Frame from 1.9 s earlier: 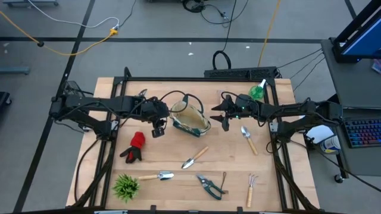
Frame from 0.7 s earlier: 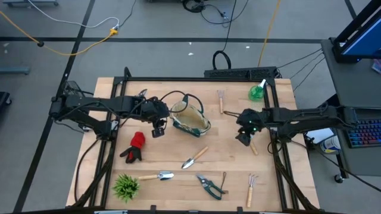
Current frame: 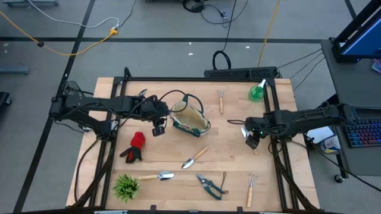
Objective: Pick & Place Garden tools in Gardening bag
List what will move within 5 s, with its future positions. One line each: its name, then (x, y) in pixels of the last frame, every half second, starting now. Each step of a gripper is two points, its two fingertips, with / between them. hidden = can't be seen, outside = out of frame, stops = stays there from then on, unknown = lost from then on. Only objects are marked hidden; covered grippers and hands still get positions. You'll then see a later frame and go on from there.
wooden-handled trowel: (249, 140) (249, 140) (249, 140) (248, 138) (239, 136) (224, 130) (221, 124) (220, 114) (217, 116) (214, 119) (214, 121)
robot's left gripper: (166, 114)/(167, 119) (166, 114)/(167, 119) (166, 114)/(167, 119) (166, 114)/(167, 118) (166, 114)/(167, 118) (166, 114)/(167, 118) (168, 113)/(169, 118) (180, 108)/(180, 113) (194, 112)/(193, 116) (209, 116)/(207, 119) (212, 114)/(211, 116)
robot's right gripper: (249, 141)/(253, 136) (248, 141)/(252, 136) (249, 141)/(251, 136) (248, 138)/(249, 137) (236, 136)/(236, 135) (223, 131)/(224, 129) (221, 125)/(221, 122) (219, 114)/(220, 112) (215, 116)/(215, 115) (213, 119)/(213, 118) (213, 121)/(213, 120)

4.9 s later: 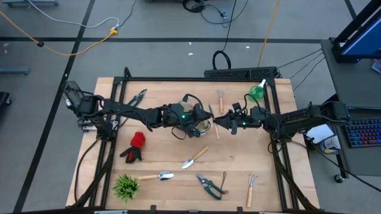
wooden-handled trowel: (214, 121) (214, 121) (212, 121) (207, 118) (202, 115) (195, 113) (187, 115) (185, 117) (188, 121) stops
robot's left gripper: (212, 114)/(210, 116) (211, 113)/(210, 115) (210, 112)/(208, 114) (208, 113)/(207, 114) (204, 112)/(203, 112) (194, 110)/(194, 110) (177, 110)/(177, 110) (182, 117)/(182, 117) (186, 117)/(186, 118) (183, 119)/(183, 119) (185, 118)/(184, 120)

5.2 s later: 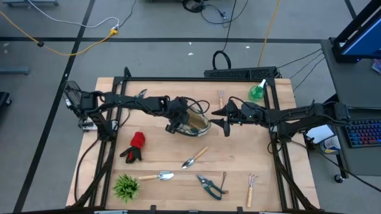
robot's right gripper: (210, 120)/(212, 114) (213, 111)/(216, 105) (214, 107)/(218, 102) (216, 105)/(221, 101) (218, 101)/(223, 98) (221, 102)/(226, 99) (218, 103)/(223, 100) (218, 105)/(222, 102) (220, 104)/(221, 103) (219, 103)/(221, 102) (216, 101)/(218, 99)

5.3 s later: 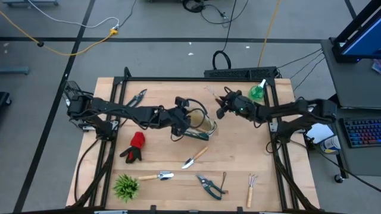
wooden-handled hand rake: (217, 97) (210, 102) (207, 107) (207, 110) (208, 108) (208, 108) (209, 106) (206, 105) (199, 110) (191, 114) (194, 119)
robot's left gripper: (191, 111)/(191, 116) (197, 106)/(197, 111) (199, 101)/(198, 105) (199, 99)/(198, 103) (198, 99)/(197, 103) (199, 97)/(198, 100) (199, 98)/(199, 99) (197, 98)/(197, 98) (193, 99)/(193, 100) (188, 111)/(188, 111) (187, 115)/(187, 115)
robot's right gripper: (216, 99)/(217, 97) (211, 104)/(212, 102) (208, 111)/(209, 109) (207, 111)/(208, 109) (207, 110)/(208, 108) (208, 110)/(208, 108) (208, 110)/(209, 108) (207, 112)/(209, 108) stops

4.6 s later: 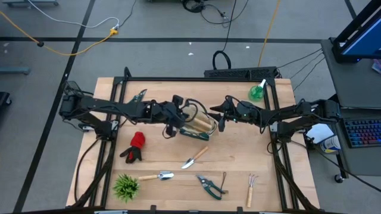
robot's left gripper: (189, 115)/(189, 115) (186, 115)/(186, 116) (187, 118)/(187, 118) (184, 115)/(184, 115) (184, 114)/(183, 117) (185, 113)/(185, 116) (186, 109)/(185, 113) (184, 109)/(184, 112) (185, 114)/(185, 117) (186, 117)/(185, 121) (186, 117)/(185, 121)
robot's right gripper: (208, 113)/(210, 109) (208, 113)/(210, 109) (208, 113)/(210, 109) (208, 113)/(210, 109) (208, 114)/(210, 109) (208, 118)/(210, 112) (207, 123)/(208, 115) (206, 126)/(206, 119) (208, 143)/(207, 136) (212, 153)/(209, 146) (205, 154)/(203, 148)

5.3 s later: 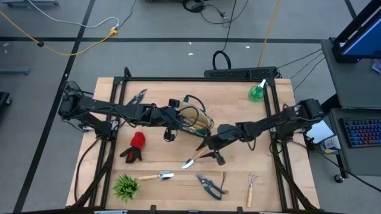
wooden-handled trowel: (195, 158) (195, 158) (195, 158) (195, 159) (194, 160) (191, 152) (190, 142) (193, 132) (196, 122) (195, 114) (192, 114)
robot's left gripper: (186, 117)/(185, 121) (185, 117)/(185, 121) (185, 118)/(184, 121) (185, 118)/(184, 121) (185, 118)/(184, 121) (186, 117)/(186, 121) (188, 116)/(188, 120) (187, 114)/(188, 118) (183, 102)/(184, 106) (182, 100)/(183, 103) (178, 97)/(179, 100)
robot's right gripper: (200, 158)/(197, 151) (203, 158)/(201, 152) (203, 154)/(201, 149) (203, 153)/(202, 150) (203, 160)/(202, 157) (200, 150)/(199, 147) (198, 143)/(198, 140) (202, 133)/(201, 131) (202, 121)/(202, 118) (201, 115)/(201, 112) (200, 117)/(200, 114)

